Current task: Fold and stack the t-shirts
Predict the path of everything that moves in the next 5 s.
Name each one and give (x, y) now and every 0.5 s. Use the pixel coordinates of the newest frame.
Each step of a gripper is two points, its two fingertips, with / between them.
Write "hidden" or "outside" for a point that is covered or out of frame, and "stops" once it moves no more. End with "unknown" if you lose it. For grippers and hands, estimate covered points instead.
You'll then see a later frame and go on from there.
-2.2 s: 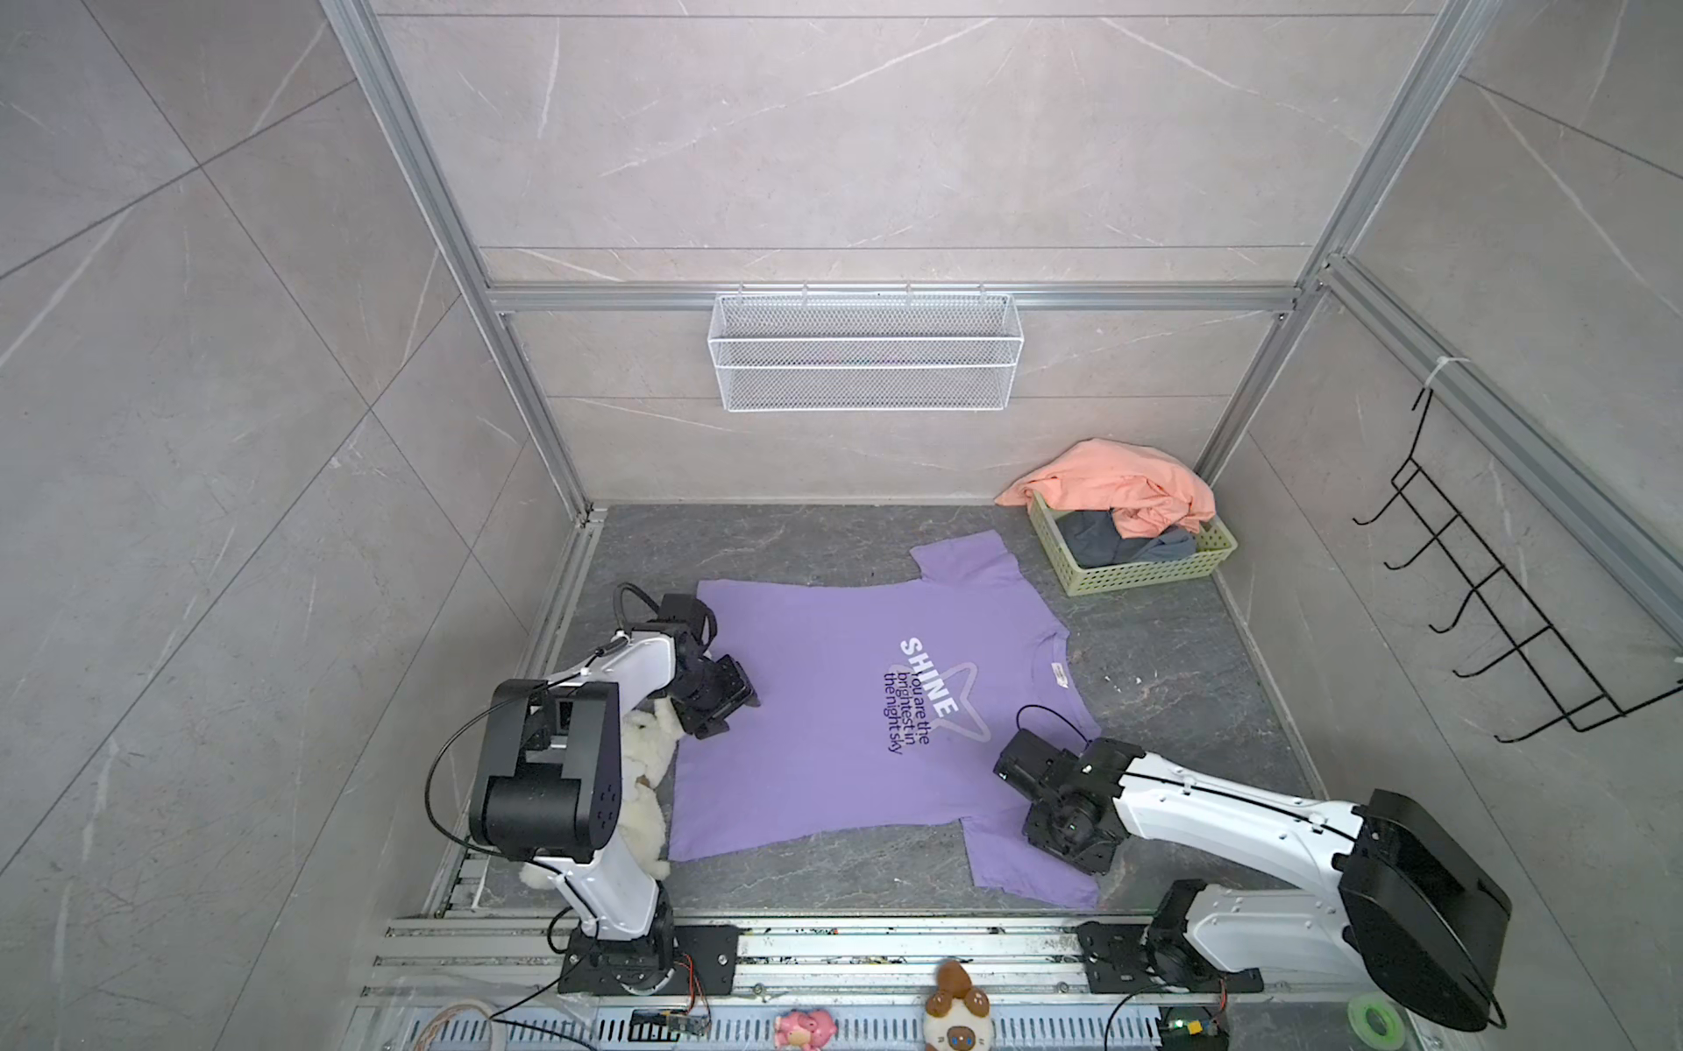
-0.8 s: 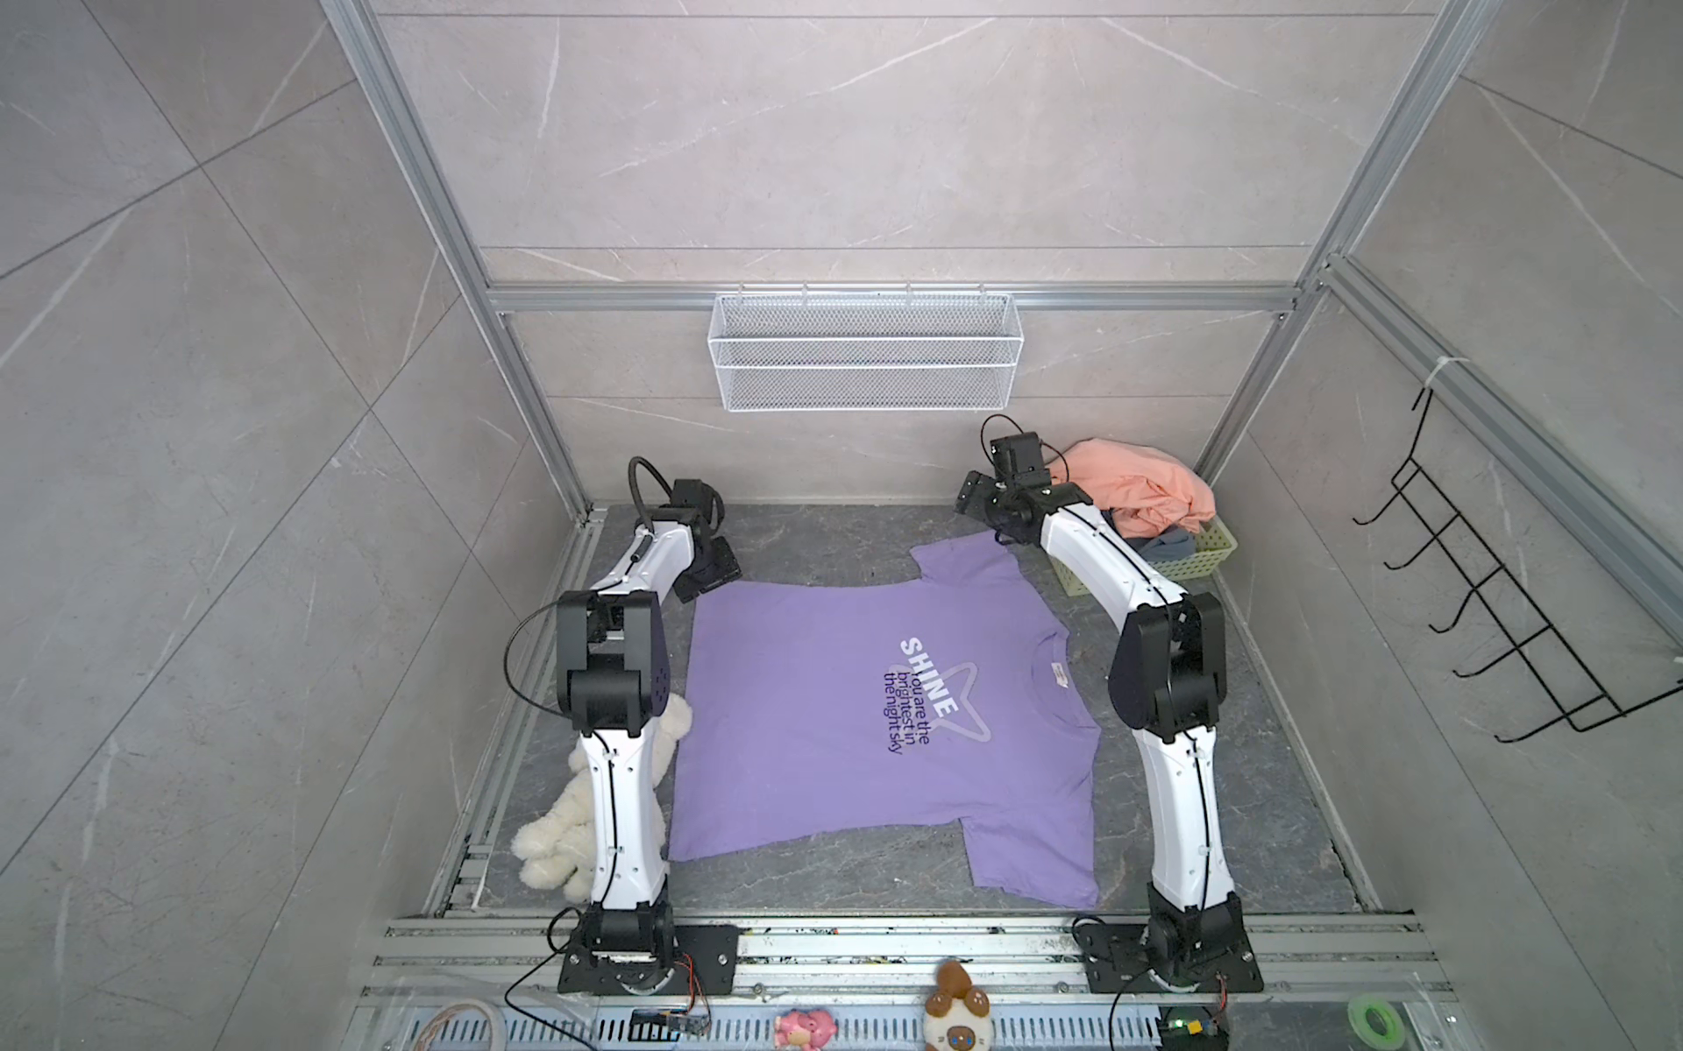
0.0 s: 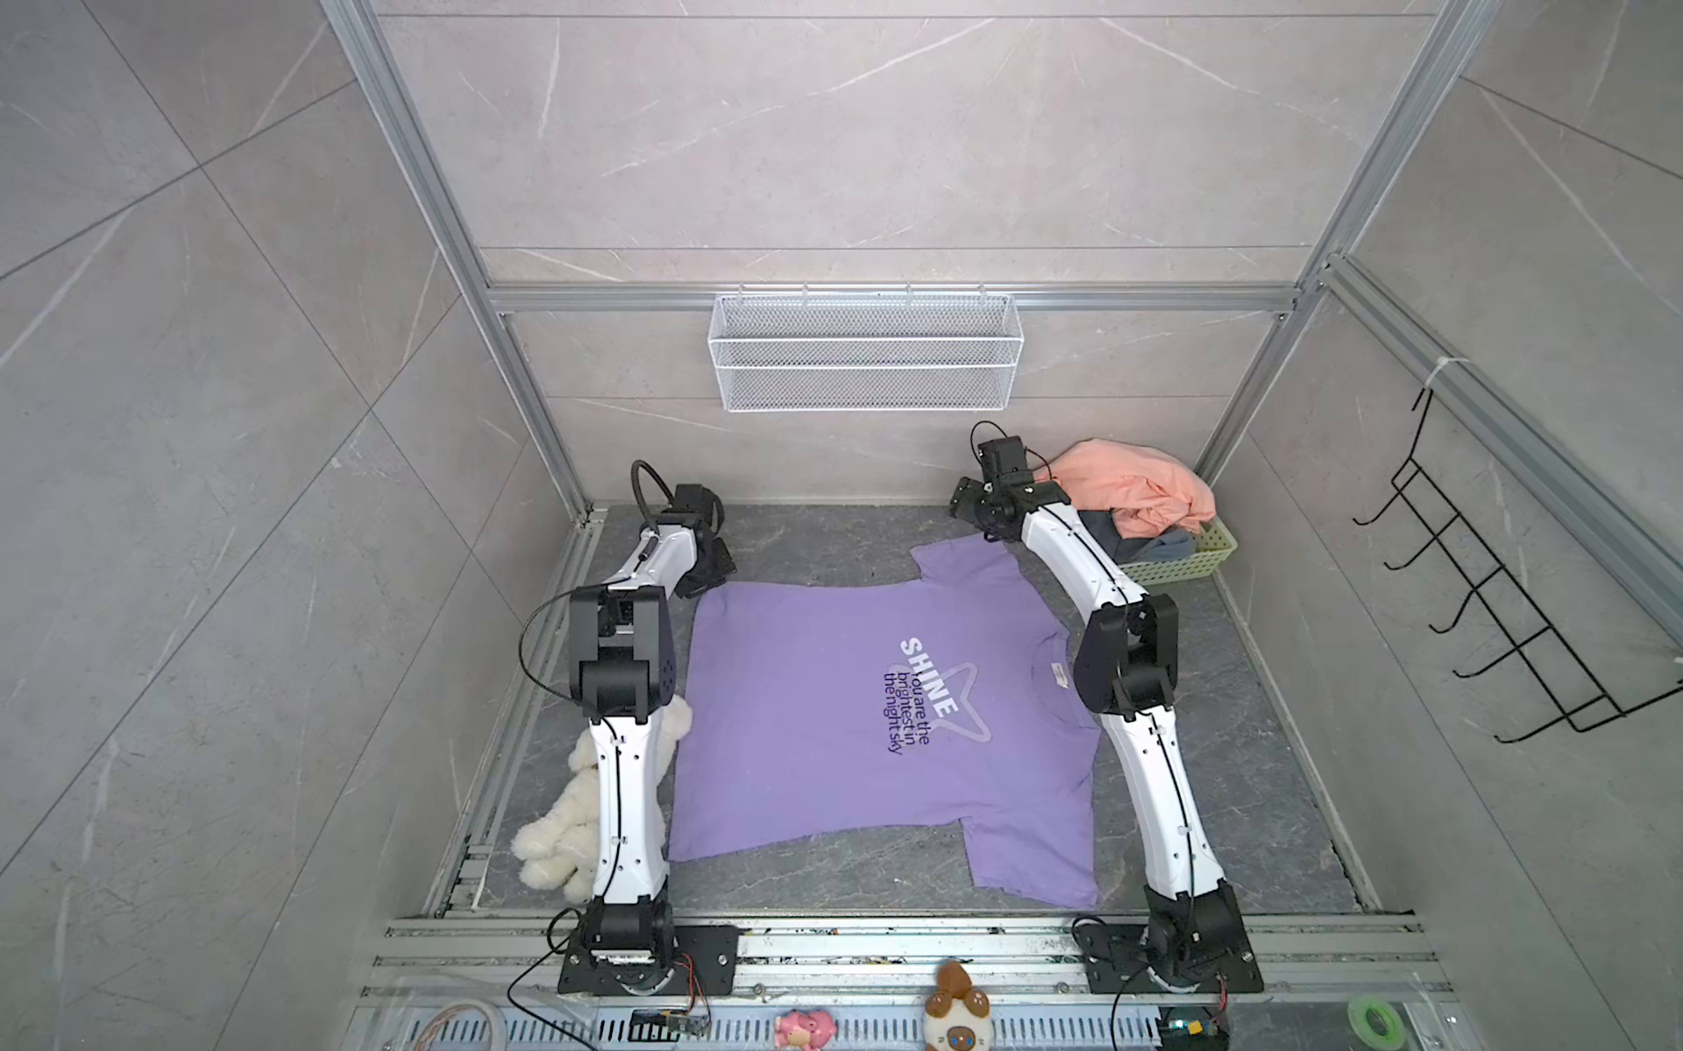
left gripper: (731, 578)/(705, 596) (726, 583)/(715, 591) (726, 585)/(718, 591) (728, 586)/(720, 591) (728, 586)/(720, 591) (726, 588)/(718, 593) (724, 591)/(716, 596) (722, 603)/(714, 608) (720, 618)/(712, 623) (718, 633)/(710, 638) (716, 635)/(708, 641)
right gripper: (949, 510)/(981, 531) (963, 536)/(994, 554) (967, 538)/(998, 557) (976, 547)/(1006, 561) (989, 549)/(1005, 558) (1000, 549)/(1011, 556) (1010, 549)/(1019, 555) (1017, 564)/(1025, 569) (1023, 583)/(1030, 588) (1028, 602)/(1036, 607) (1030, 610)/(1038, 616)

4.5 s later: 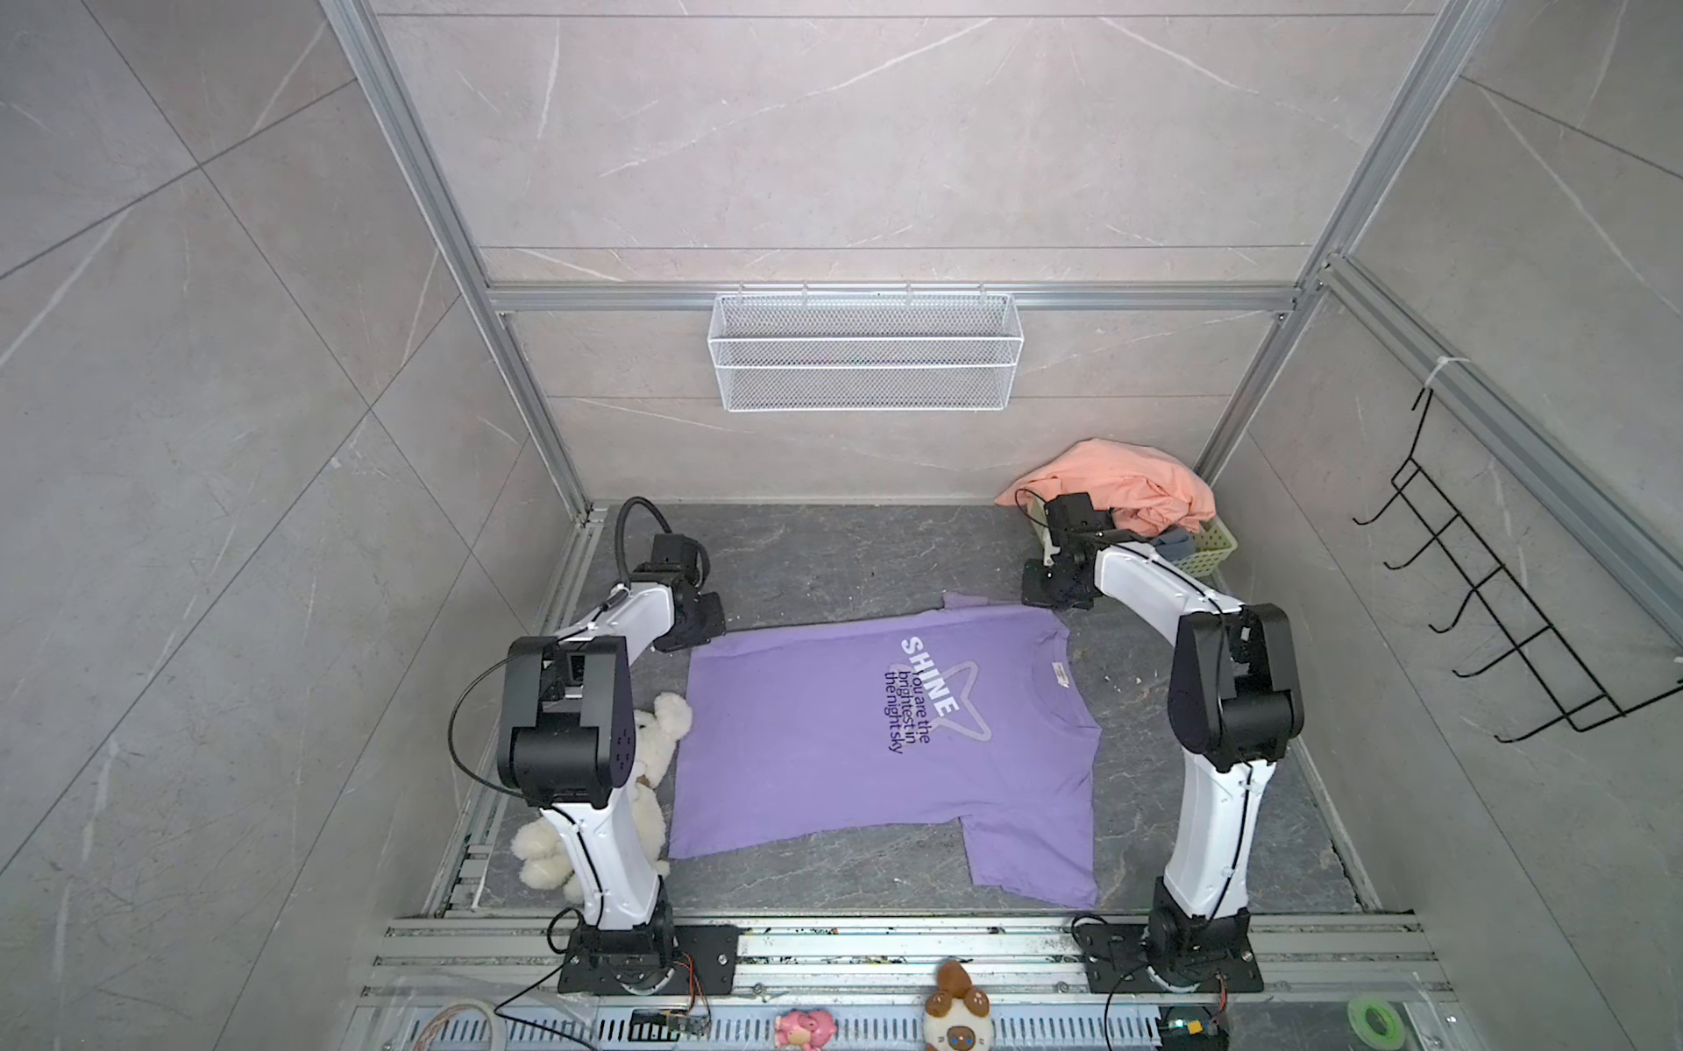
left gripper: (718, 633)/(710, 638) (716, 635)/(708, 641) (713, 638)/(706, 643) (717, 654)/(709, 660) (718, 666)/(710, 671) (717, 670)/(709, 675) (715, 675)/(702, 684) (714, 664)/(690, 680) (715, 626)/(683, 646) stops
right gripper: (1028, 602)/(1036, 607) (1030, 610)/(1038, 616) (1033, 619)/(1041, 624) (1035, 633)/(1043, 638) (1036, 646)/(1044, 652) (1037, 652)/(1045, 657) (1039, 649)/(1051, 656) (1036, 635)/(1058, 646) (1016, 607)/(1045, 620) (954, 612)/(985, 622) (950, 623)/(981, 631)

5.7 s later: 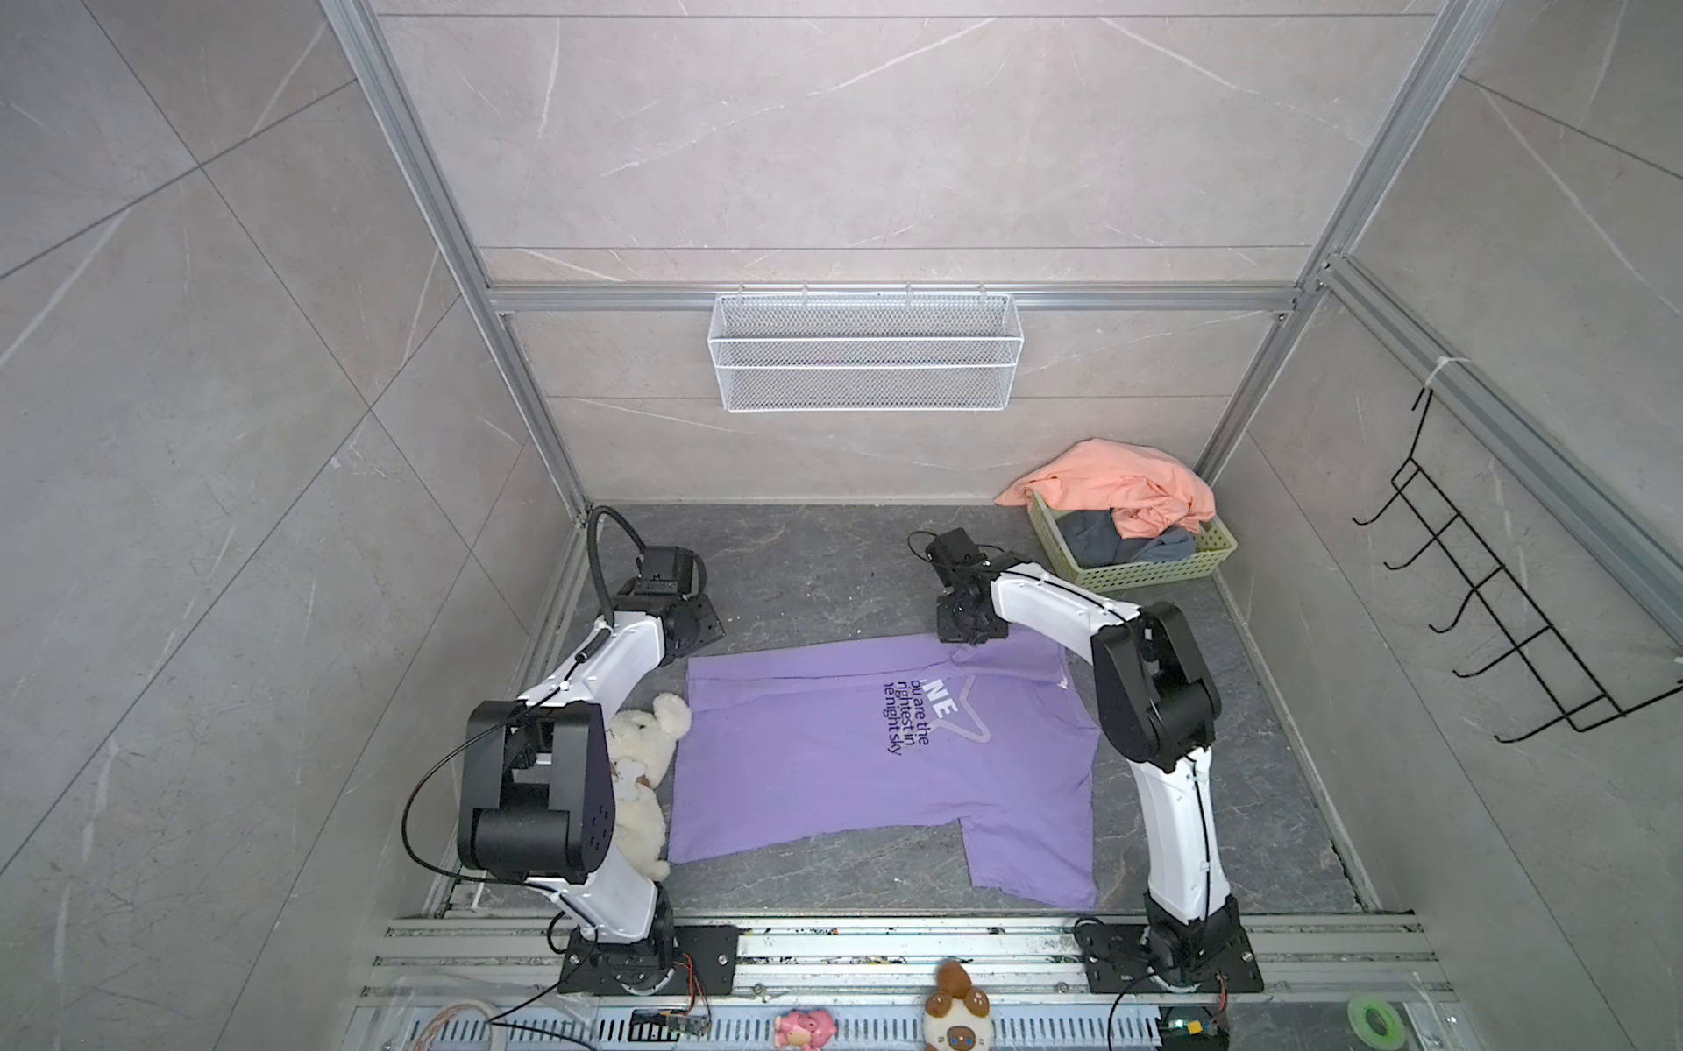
right gripper: (944, 638)/(976, 644) (941, 696)/(973, 704) (947, 728)/(976, 744) (965, 662)/(981, 670) (991, 662)/(1005, 670) (997, 652)/(1012, 660) (1010, 684)/(1026, 696) (1008, 708)/(1025, 721) (982, 717)/(1003, 732) (957, 727)/(982, 742) (948, 734)/(976, 748)

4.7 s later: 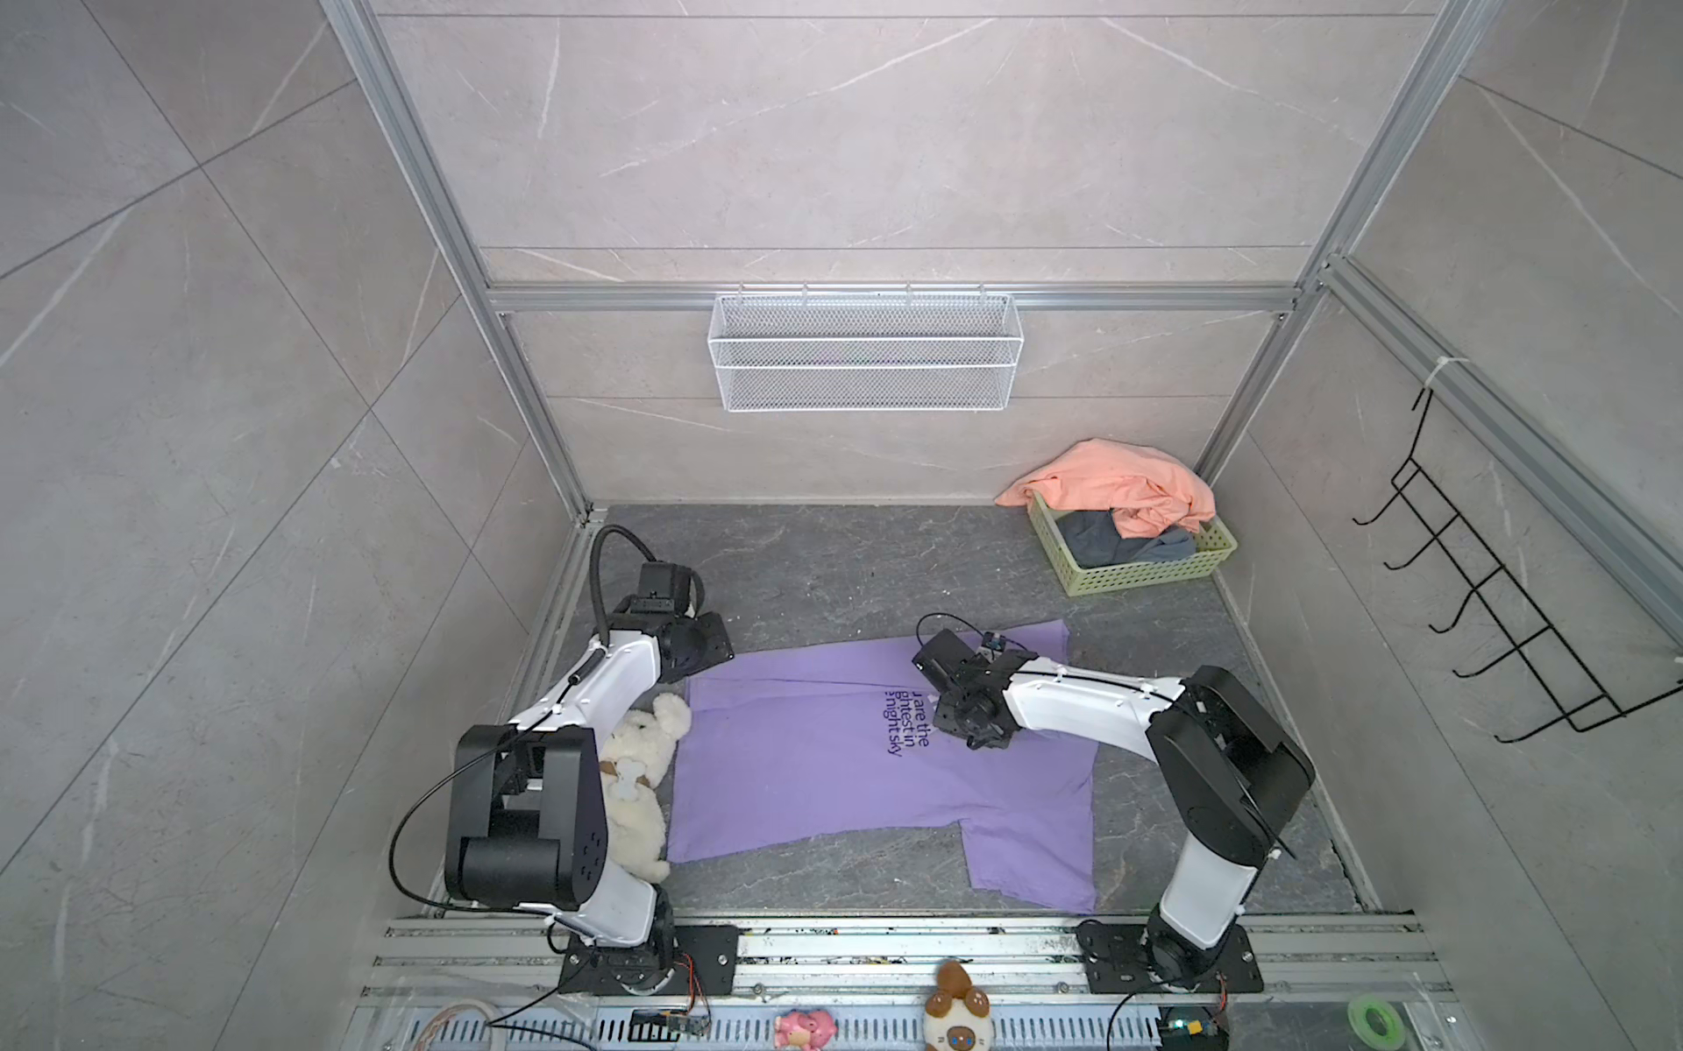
purple t-shirt: (891, 746) (891, 746) (891, 746) (891, 746) (891, 746) (891, 746) (891, 746) (891, 737) (890, 709) (887, 666) (891, 671)
left gripper: (731, 660)/(705, 673) (731, 661)/(705, 674) (731, 663)/(704, 676) (728, 668)/(702, 682) (728, 673)/(702, 686) (728, 668)/(702, 681) (733, 655)/(710, 670) (746, 643)/(722, 660) (758, 620)/(732, 639) (758, 582)/(732, 600) (755, 600)/(727, 618)
right gripper: (947, 730)/(973, 746) (948, 736)/(977, 749) (947, 738)/(980, 749) (935, 728)/(971, 738) (924, 728)/(961, 737) (985, 688)/(1019, 705) (1026, 640)/(1054, 660) (1026, 616)/(1052, 634) (1017, 592)/(1044, 611) (1006, 556)/(1035, 577) (1006, 555)/(1035, 576)

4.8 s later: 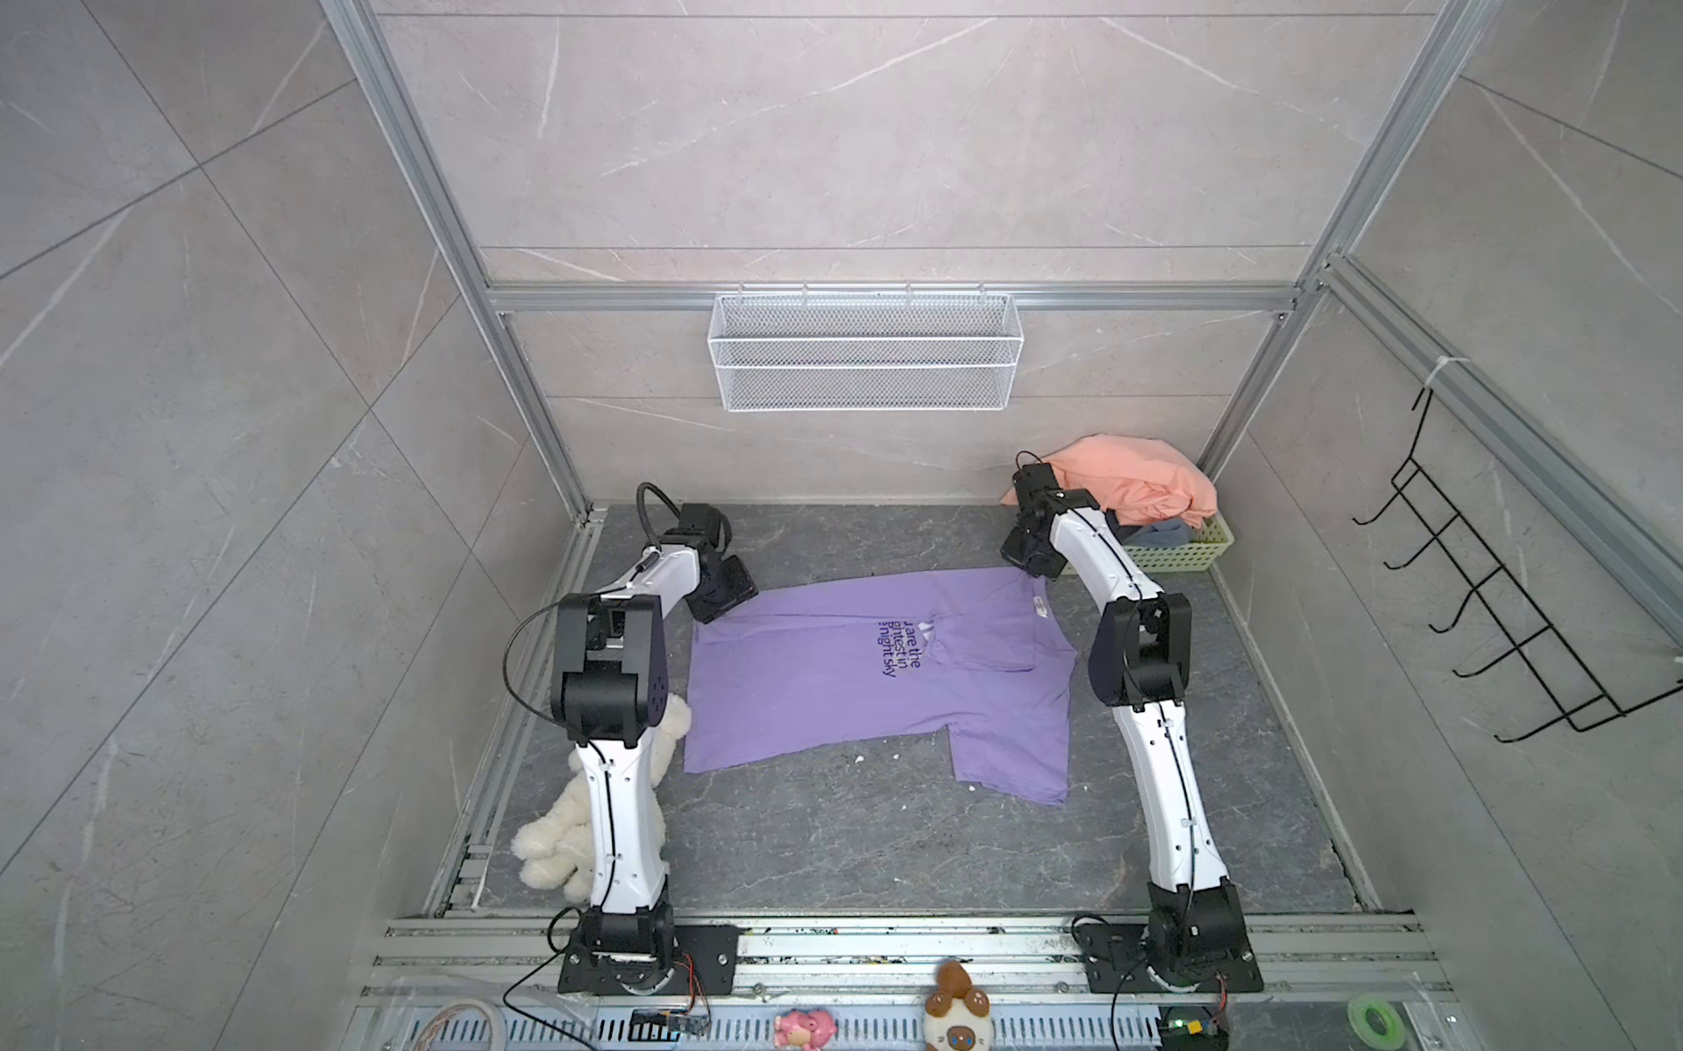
left gripper: (755, 591)/(728, 610) (755, 612)/(726, 631) (760, 633)/(731, 657) (773, 642)/(742, 666) (765, 633)/(738, 657) (761, 608)/(735, 631) (756, 581)/(732, 603) (744, 618)/(717, 642) (731, 694)/(698, 722) (723, 715)/(687, 746) (713, 707)/(681, 733)
right gripper: (1005, 554)/(1034, 575) (1007, 557)/(1036, 578) (1007, 560)/(1036, 581) (1009, 562)/(1038, 583) (1012, 581)/(1043, 604) (990, 609)/(1021, 632) (967, 603)/(999, 627) (984, 628)/(1016, 653) (1008, 667)/(1039, 696) (1016, 687)/(1047, 716) (1028, 702)/(1060, 730)

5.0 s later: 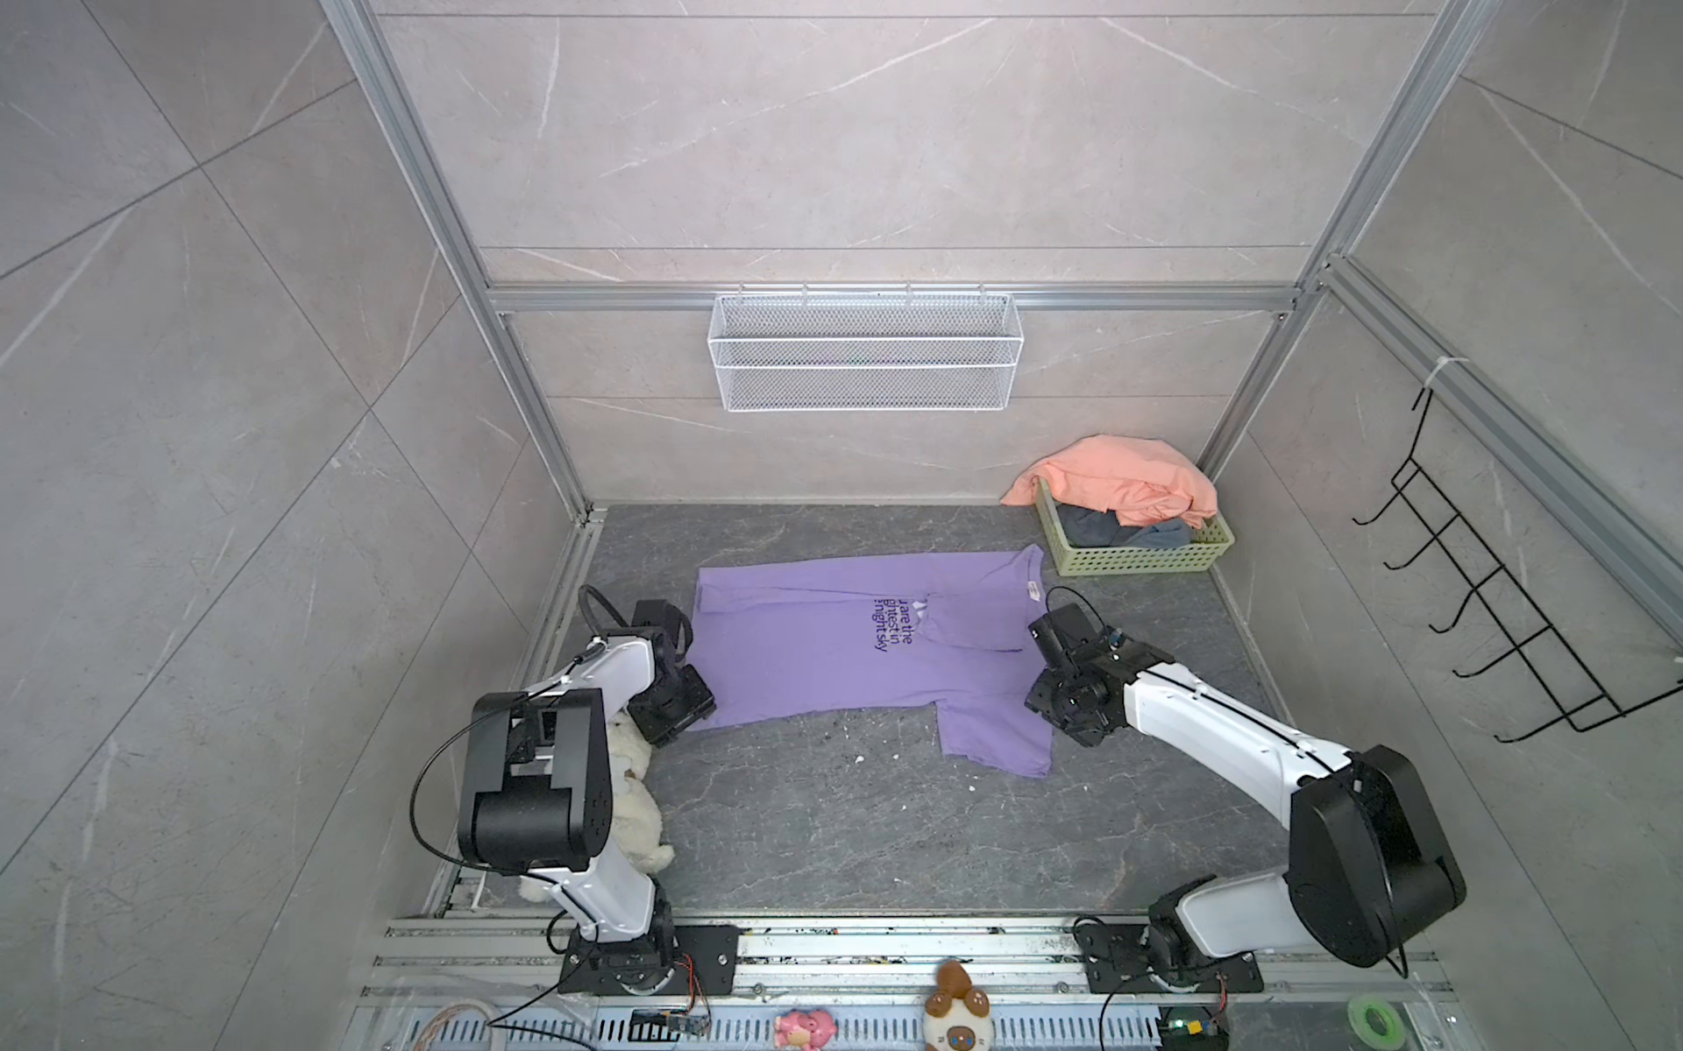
purple t-shirt: (884, 646) (884, 646) (884, 646) (882, 642) (880, 630) (877, 617) (877, 611) stops
left gripper: (713, 707)/(681, 733) (710, 699)/(692, 722) (707, 704)/(697, 717) (705, 689)/(697, 697) (707, 657)/(699, 665) (711, 623)/(703, 631) (710, 614)/(703, 622) (706, 616)/(699, 623) (703, 611)/(697, 619) stops
right gripper: (1028, 702)/(1060, 730) (1038, 735)/(1069, 763) (1026, 760)/(1048, 782) (1017, 727)/(1027, 738) (1000, 644)/(1008, 654) (988, 565)/(995, 575) (986, 534)/(994, 544) (996, 529)/(1004, 540) (1002, 525)/(1010, 536) stops

